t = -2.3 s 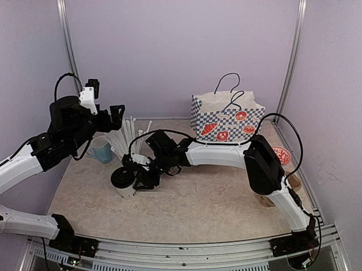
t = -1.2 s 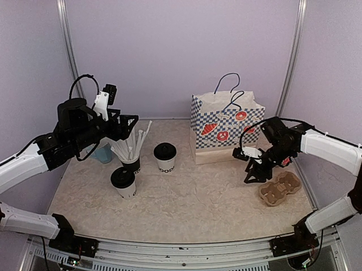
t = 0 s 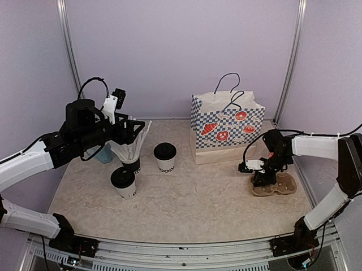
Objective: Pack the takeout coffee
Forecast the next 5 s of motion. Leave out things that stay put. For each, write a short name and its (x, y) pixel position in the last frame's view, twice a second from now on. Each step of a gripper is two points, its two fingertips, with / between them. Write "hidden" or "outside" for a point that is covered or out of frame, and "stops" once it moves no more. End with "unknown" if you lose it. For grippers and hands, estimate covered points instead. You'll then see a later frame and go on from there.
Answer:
blue checkered paper bag: (226, 128) (226, 128) (226, 128) (226, 128) (226, 128) (226, 128) (226, 128) (227, 132) (223, 146) (209, 159) (200, 170)
robot's left gripper: (128, 117)/(144, 124) (132, 120)/(147, 127) (135, 123)/(150, 131) (136, 124)/(151, 132) (140, 124)/(154, 132) (141, 122)/(154, 131) (140, 121)/(154, 130) (140, 120)/(153, 129) (145, 109)/(160, 118) (151, 107)/(167, 115) (157, 114)/(174, 123)
robot's right gripper: (255, 185)/(255, 181) (269, 188)/(269, 178) (274, 189)/(273, 179) (274, 188)/(273, 180) (274, 186)/(273, 177) (259, 129)/(260, 116) (234, 120)/(235, 109) (232, 117)/(232, 117) (228, 135)/(228, 135) (219, 150)/(219, 150) (213, 161)/(209, 153)

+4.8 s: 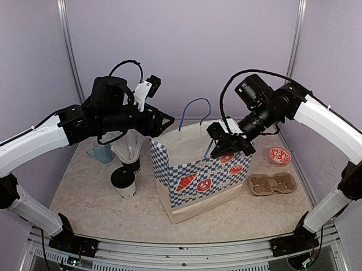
brown cardboard cup carrier: (273, 184) (273, 184) (273, 184) (273, 184) (273, 184) (273, 184) (272, 166) (258, 107) (220, 100) (208, 117) (203, 143)
robot's left gripper: (157, 111)/(173, 120) (154, 116)/(171, 125) (143, 115)/(159, 124) (143, 117)/(158, 127) (143, 118)/(158, 127) (144, 119)/(160, 129) (145, 119)/(161, 129) (156, 112)/(171, 124) (156, 115)/(172, 127) (151, 119)/(166, 130) (145, 119)/(161, 130)
robot's right gripper: (213, 157)/(212, 157) (243, 139)/(240, 124) (275, 182)/(275, 174) (277, 186)/(276, 177) (275, 187)/(274, 179) (275, 186)/(274, 180) (276, 176)/(275, 170) (267, 108)/(267, 101) (226, 107)/(224, 99) (215, 124)/(212, 117) (212, 151)/(208, 144)

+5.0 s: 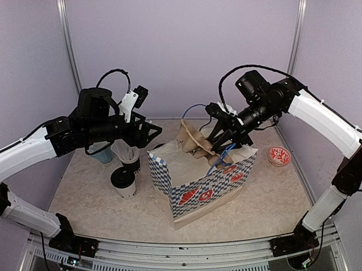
blue checkered paper bag: (200, 175) (203, 178) (205, 179) (206, 178) (207, 181) (210, 185) (211, 184) stops
brown cardboard cup carrier: (203, 144) (203, 161) (204, 172) (204, 177) (205, 177) (208, 178) (209, 189) hidden hidden hidden hidden
robot's left gripper: (145, 119)/(161, 130) (142, 119)/(158, 128) (141, 120)/(157, 128) (138, 126)/(154, 135) (136, 127)/(151, 135) (136, 129)/(151, 136) (137, 129)/(151, 137) (138, 130)/(152, 138) (144, 124)/(158, 133) (133, 128)/(150, 133) (107, 159)/(126, 160)
robot's right gripper: (212, 151)/(208, 144) (212, 164)/(210, 156) (214, 173)/(210, 165) (213, 177)/(210, 170) (217, 176)/(213, 168) (214, 175)/(210, 168) (221, 189)/(216, 183) (223, 194)/(215, 183) (222, 173)/(213, 156) (239, 138)/(235, 121) (236, 134)/(234, 116)

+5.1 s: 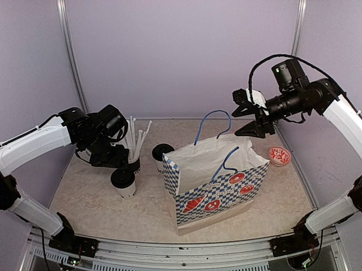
white coffee cup with black lid: (124, 182) (124, 182) (123, 182) (125, 183) (129, 184) (135, 182) (147, 169) (170, 154) (195, 155) (202, 159) (205, 166)
robot's left gripper: (109, 165)/(128, 166) (111, 172)/(130, 174) (112, 173)/(131, 176) (114, 175)/(133, 178) (116, 178)/(134, 182) (117, 174)/(135, 178) (127, 157)/(145, 160) (152, 133)/(169, 135) (184, 143)/(204, 151) (193, 147)/(211, 156) (196, 156)/(214, 168)
robot's right gripper: (236, 133)/(234, 116) (234, 137)/(232, 119) (234, 138)/(231, 121) (233, 139)/(231, 121) (232, 138)/(230, 119) (227, 145)/(224, 128) (221, 139)/(221, 137) (236, 137)/(236, 136) (239, 132)/(239, 128) (234, 134)/(234, 118) (228, 123)/(228, 123)

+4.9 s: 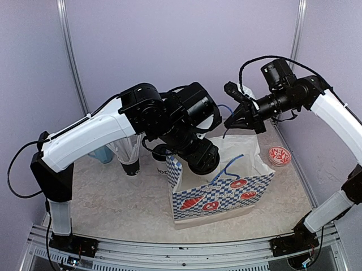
blue checkered paper bag: (217, 181) (227, 178) (225, 191) (225, 206) (226, 213) (226, 213) (225, 214) (223, 215) (223, 218) (221, 219) (216, 213)
brown cardboard cup carrier: hidden (226, 185) hidden (223, 204) (224, 210) (224, 211) hidden hidden hidden hidden hidden
white coffee cup with black lid: (205, 163) (208, 187) hidden (207, 207) (205, 216) (204, 215) (205, 220) (206, 220) hidden hidden hidden
robot's left gripper: (195, 154)/(213, 165) (199, 180)/(213, 200) (197, 187)/(207, 210) (196, 203)/(204, 228) (195, 216)/(201, 240) (195, 211)/(199, 234) (203, 214)/(202, 237) (204, 212)/(201, 232) (205, 210)/(201, 230) (205, 210)/(200, 231) (200, 209)/(197, 230)
robot's right gripper: (226, 125)/(226, 125) (241, 127)/(241, 127) (248, 141)/(245, 133) (252, 115)/(248, 104) (233, 134)/(232, 126) (221, 162)/(221, 157) (217, 172)/(216, 168) (211, 185)/(210, 181) (210, 189)/(209, 187) (208, 192)/(207, 190) (208, 189)/(206, 186)

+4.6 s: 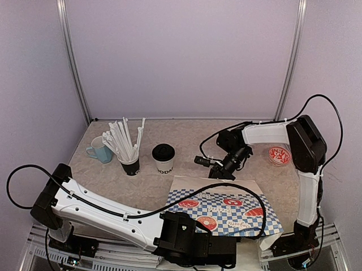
blue checkered paper bag: (221, 219) (215, 213) (210, 206) (208, 199) (209, 192) (205, 188) (206, 188) (208, 189) (210, 187) (213, 183) (215, 182)
brown cardboard cup carrier: hidden hidden (213, 204) (209, 203) (207, 209) (204, 208) (204, 208) (206, 208) (210, 195) (217, 170) (221, 156)
white coffee cup with black lid: hidden hidden hidden hidden hidden hidden hidden (192, 210) (195, 197) (197, 173) (195, 161)
robot's left gripper: (204, 211)/(200, 231) (200, 209)/(196, 230) (191, 199)/(192, 220) (188, 195)/(194, 216) (184, 202)/(194, 221) (182, 199)/(193, 216) (184, 200)/(196, 216) (185, 202)/(198, 219) (186, 190)/(200, 207) (187, 164)/(204, 180) (181, 150)/(199, 167)
robot's right gripper: (208, 193)/(207, 190) (208, 188)/(206, 185) (225, 163)/(223, 160) (232, 166)/(230, 162) (233, 165)/(232, 161) (233, 166)/(232, 162) (234, 167)/(233, 163) (236, 165)/(234, 160) (236, 160)/(235, 156) (234, 149)/(233, 145) (234, 147)/(233, 143)

